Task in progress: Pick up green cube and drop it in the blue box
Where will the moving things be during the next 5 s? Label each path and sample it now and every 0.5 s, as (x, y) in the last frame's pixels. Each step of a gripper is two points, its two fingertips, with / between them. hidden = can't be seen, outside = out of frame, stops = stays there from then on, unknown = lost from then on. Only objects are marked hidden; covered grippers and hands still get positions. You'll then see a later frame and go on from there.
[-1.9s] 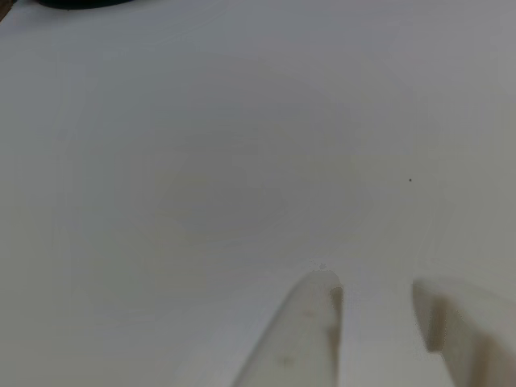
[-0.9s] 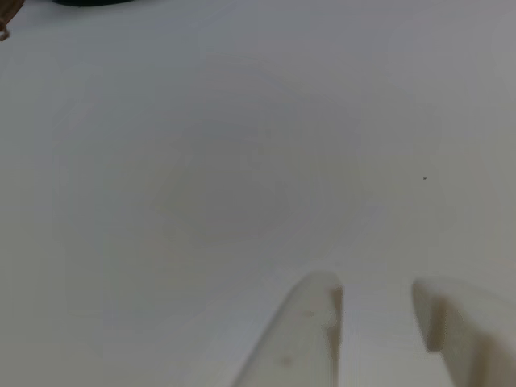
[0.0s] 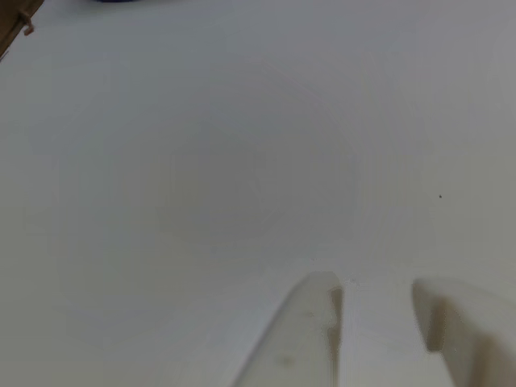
green cube: hidden hidden hidden (188, 306) (268, 227) (293, 206) (352, 155) (377, 165) (366, 190) (360, 206) (371, 197)
white robot gripper: (327, 275)/(418, 282) (327, 275)/(418, 282) (327, 275)/(418, 282) (327, 276)/(419, 283) (327, 277)/(419, 283) (327, 276)/(419, 283) (327, 276)/(419, 282) (327, 276)/(433, 279) (327, 276)/(480, 275) (327, 276)/(512, 274) (327, 276)/(514, 275)

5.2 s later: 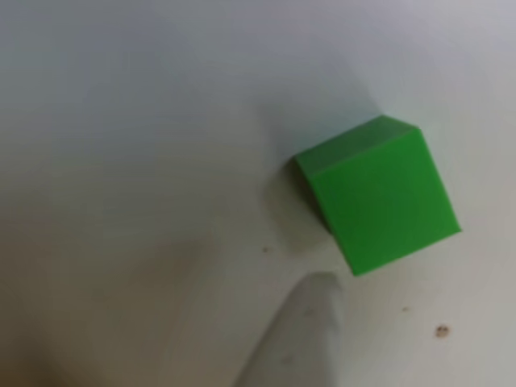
green cube: (378, 192) (455, 229) (453, 286) (471, 293) (495, 288) (514, 286) (514, 286) (506, 284) (475, 283) (428, 281) (429, 282)
white robot gripper: (327, 276)/(514, 276) (327, 276)/(514, 278) (327, 276)/(514, 279) (327, 276)/(514, 280) (327, 276)/(514, 280) (327, 276)/(514, 280) (327, 276)/(514, 279) (327, 276)/(514, 278) (327, 276)/(510, 276) (326, 276)/(500, 274) (326, 276)/(499, 274)

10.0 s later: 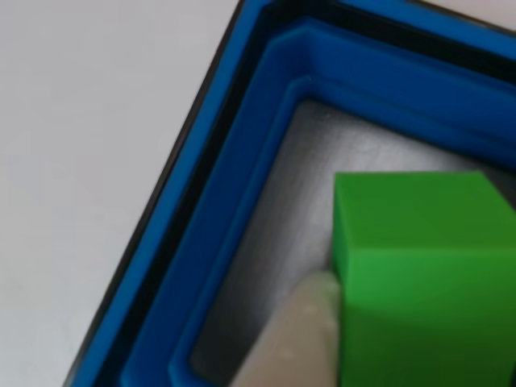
green cube: (429, 281) (422, 256) (415, 231) (404, 210) (383, 207) (356, 111) (345, 61) (362, 67) (383, 57) hidden hidden

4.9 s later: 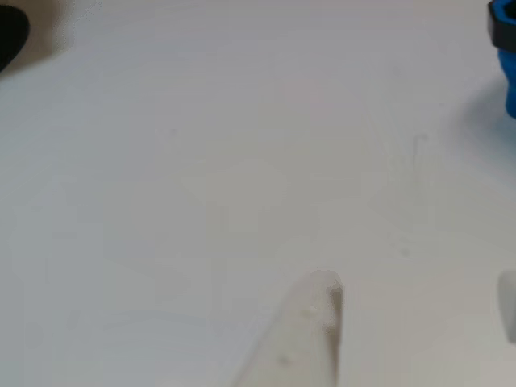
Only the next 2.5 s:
white robot gripper: (327, 275)/(505, 274) (327, 275)/(505, 274) (327, 275)/(505, 274) (327, 275)/(475, 277) (327, 275)/(413, 283) (327, 275)/(412, 283)

